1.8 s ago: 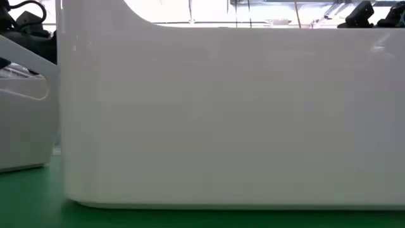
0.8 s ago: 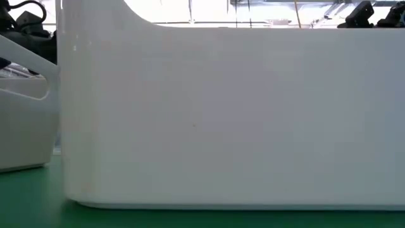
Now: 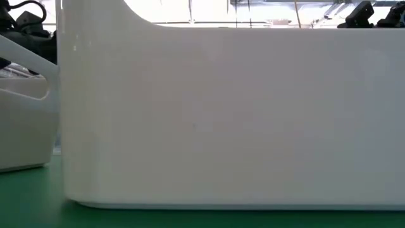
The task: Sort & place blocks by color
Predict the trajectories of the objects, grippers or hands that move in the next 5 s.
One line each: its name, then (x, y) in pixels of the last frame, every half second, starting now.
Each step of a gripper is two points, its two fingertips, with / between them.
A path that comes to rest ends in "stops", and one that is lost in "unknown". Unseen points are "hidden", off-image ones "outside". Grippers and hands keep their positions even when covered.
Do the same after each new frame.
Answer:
right gripper: (337, 26)/(339, 27) (337, 26)/(339, 27) (340, 25)/(341, 27) (343, 25)/(344, 26) (338, 23)/(340, 24) (306, 24)/(309, 26) (296, 40)/(303, 41) (308, 66)/(326, 66) (324, 94)/(346, 94) (334, 111)/(354, 111) (341, 117)/(358, 117)

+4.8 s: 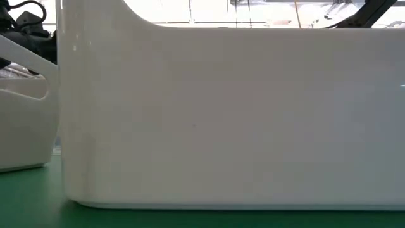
left gripper: (92, 54)/(92, 54) (92, 54)/(92, 54) (92, 54)/(92, 54) (92, 54)/(92, 54) (92, 54)/(92, 54) (92, 54)/(92, 54) (92, 54)/(92, 54) (91, 53)/(91, 53) (88, 46)/(88, 47) (84, 33)/(84, 37) (101, 16)/(98, 25)
right gripper: (339, 117)/(358, 117) (345, 117)/(358, 117) (345, 85)/(358, 85) (369, 49)/(383, 47) outside outside outside outside outside (351, 44)/(383, 44) (278, 54)/(307, 54)

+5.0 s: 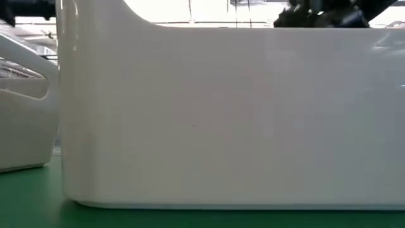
tan block: hidden hidden hidden hidden hidden hidden hidden hidden (175, 14) (185, 6) (199, 4)
left gripper: (101, 16)/(98, 25) (120, 38)/(101, 41) (118, 79)/(92, 79) (120, 103)/(96, 103) (118, 112)/(100, 112) (118, 106)/(104, 106) (120, 95)/(108, 95) (150, 46)/(144, 50) (178, 13)/(176, 21) (187, 8)/(188, 10) (200, 7)/(201, 9)
right gripper: (278, 54)/(307, 54) (266, 70)/(288, 70) (263, 76)/(285, 76) (263, 76)/(285, 76) (263, 76)/(285, 76) (263, 76)/(285, 76) (263, 76)/(285, 76) (263, 76)/(285, 76) (245, 52)/(258, 55) (225, 17)/(230, 19) (208, 7)/(211, 8)

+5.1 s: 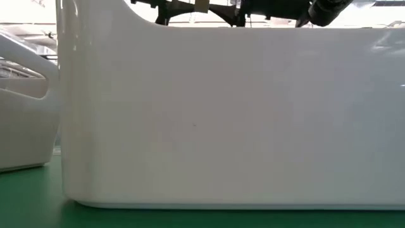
tan block: (202, 4) (202, 3) (220, 6) (248, 12) hidden hidden (244, 8) hidden hidden hidden hidden
left gripper: (203, 8)/(204, 9) (204, 6)/(204, 7) (187, 22)/(182, 23) (159, 50)/(144, 50) (142, 67)/(122, 67) (132, 80)/(109, 80) (130, 87)/(108, 87) (127, 91)/(105, 91) (116, 101)/(94, 101) (110, 112)/(89, 112) (107, 117)/(89, 117)
right gripper: (205, 6)/(208, 7) (204, 4)/(206, 4) (220, 3)/(226, 7) (248, 3)/(259, 12) outside outside (237, 3)/(266, 6) outside outside outside outside

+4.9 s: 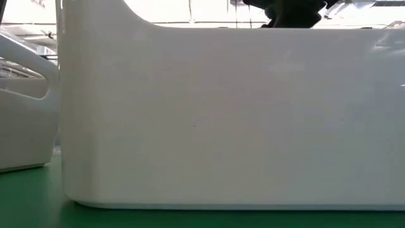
left gripper: (108, 117)/(89, 117) (104, 117)/(92, 117) (108, 101)/(95, 101) (126, 51)/(116, 54) (123, 16)/(114, 19) (95, 39)/(81, 43) (44, 92)/(23, 94) (53, 88)/(25, 90) (91, 54)/(65, 63) (103, 50)/(78, 57) (107, 51)/(82, 57)
right gripper: outside outside outside outside (215, 18)/(220, 19) (223, 32)/(234, 34) (252, 63)/(275, 65) (287, 78)/(316, 78) (317, 92)/(345, 92) (328, 95)/(354, 95) (296, 67)/(321, 67)

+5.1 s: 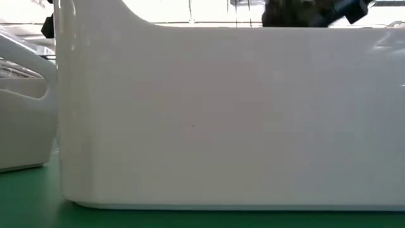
left gripper: (108, 51)/(82, 57) (111, 54)/(85, 60) (112, 56)/(86, 61) (113, 58)/(88, 62) (114, 60)/(89, 63) (117, 70)/(92, 73) (117, 82)/(92, 82) stops
right gripper: (288, 60)/(313, 60) (268, 23)/(273, 24) (252, 16)/(258, 18) (237, 10)/(243, 11) (221, 3)/(227, 5) (239, 1)/(247, 2) (269, 47)/(291, 51) (266, 70)/(288, 70) (266, 77)/(288, 77) stops

